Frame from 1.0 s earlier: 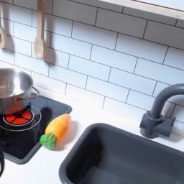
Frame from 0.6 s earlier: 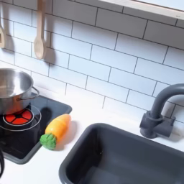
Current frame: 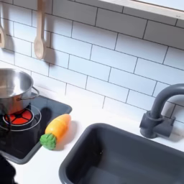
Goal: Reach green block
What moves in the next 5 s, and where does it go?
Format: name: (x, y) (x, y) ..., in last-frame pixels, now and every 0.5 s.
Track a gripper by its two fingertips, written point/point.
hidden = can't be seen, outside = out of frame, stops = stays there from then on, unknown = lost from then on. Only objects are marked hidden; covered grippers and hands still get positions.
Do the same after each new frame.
gripper: outside outside outside/(1, 129) outside outside outside outside outside outside outside outside

